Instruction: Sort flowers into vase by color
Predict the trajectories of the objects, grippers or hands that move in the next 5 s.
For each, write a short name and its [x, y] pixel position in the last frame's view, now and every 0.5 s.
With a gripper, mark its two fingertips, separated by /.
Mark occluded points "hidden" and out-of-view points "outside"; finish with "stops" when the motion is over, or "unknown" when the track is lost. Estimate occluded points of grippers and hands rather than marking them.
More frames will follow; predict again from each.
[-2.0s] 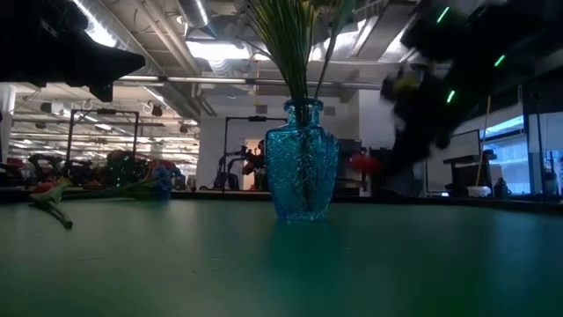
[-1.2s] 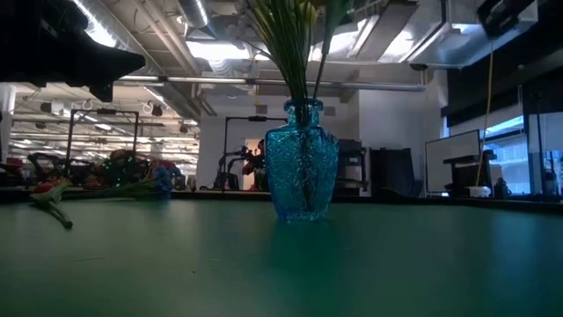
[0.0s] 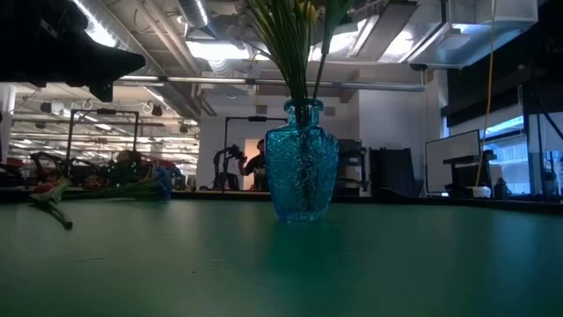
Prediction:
robot's left gripper: [144, 62]/[143, 61] [144, 62]/[143, 61] [144, 62]/[143, 61] [144, 62]/[143, 61] [143, 48]/[143, 47] outside [172, 65]/[172, 64] [120, 141]/[120, 141] [74, 173]/[90, 171] [52, 180]/[71, 181] [38, 206]/[63, 204]

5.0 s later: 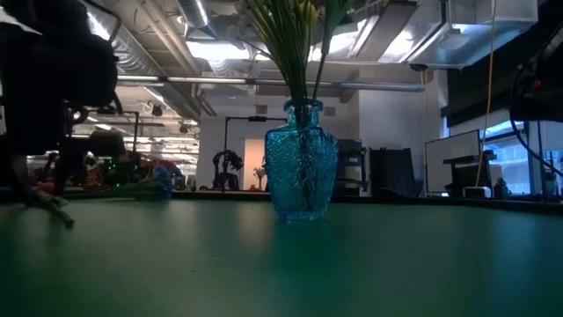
red tulip with green leaf: [51, 202] [88, 191] [137, 156] [220, 85] [259, 69] [284, 60] [284, 60] [289, 58] [293, 57] [291, 54] [288, 47]
robot's left gripper: [38, 206]/[63, 204] [80, 196]/[92, 194] [153, 131]/[153, 131] [228, 70]/[228, 70] [291, 15]/[291, 15] outside outside outside outside outside outside

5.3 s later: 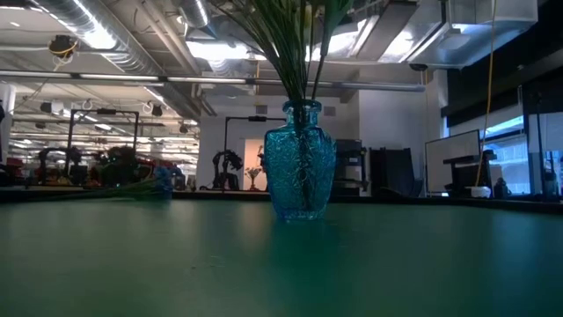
robot's left gripper: outside outside outside outside outside [216, 31]/[218, 14] [185, 94]/[193, 83] [174, 112]/[184, 104] [148, 140]/[159, 140] [124, 165]/[136, 170] [124, 186]/[140, 192]

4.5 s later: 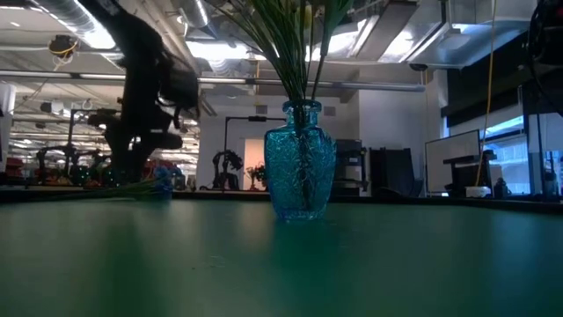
blue flower bunch: [128, 188] [130, 188] [160, 160] [221, 41] hidden hidden hidden hidden hidden hidden hidden
robot's left gripper: [124, 165]/[136, 170] [124, 186]/[140, 192] [154, 164]/[155, 164] outside outside outside outside outside outside outside outside

